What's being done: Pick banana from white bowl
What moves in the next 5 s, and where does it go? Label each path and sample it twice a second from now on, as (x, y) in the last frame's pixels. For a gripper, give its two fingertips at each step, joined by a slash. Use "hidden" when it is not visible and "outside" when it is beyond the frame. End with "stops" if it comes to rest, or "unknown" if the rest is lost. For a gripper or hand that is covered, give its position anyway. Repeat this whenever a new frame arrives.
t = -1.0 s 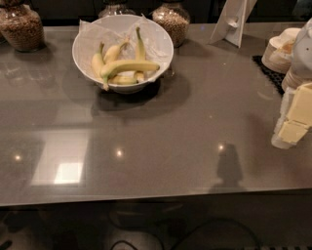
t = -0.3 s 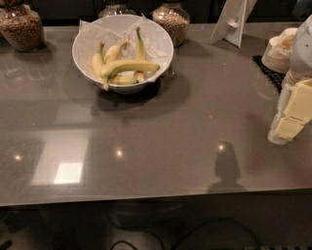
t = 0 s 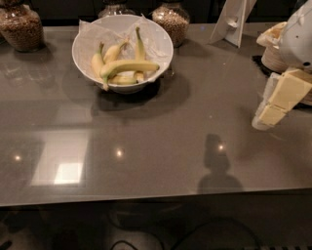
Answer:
robot gripper: (258, 125)/(257, 41) (216, 92)/(219, 17) (180, 64)/(184, 0) (177, 64)/(180, 0) (168, 63)/(166, 0) (154, 55)/(148, 9) (145, 52)/(138, 28) (141, 61)/(134, 38) (137, 70)/(130, 47) (133, 73)/(125, 51) (130, 73)/(122, 53)

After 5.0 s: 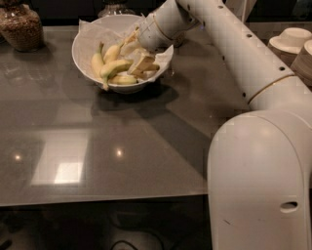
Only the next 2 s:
yellow banana: (128, 68) (128, 68) (128, 68) (129, 67) (130, 61)
robot gripper: (130, 73)/(122, 53) (127, 74)/(121, 55) (126, 73)/(120, 57) (126, 71)/(120, 56) (128, 66)/(120, 50)

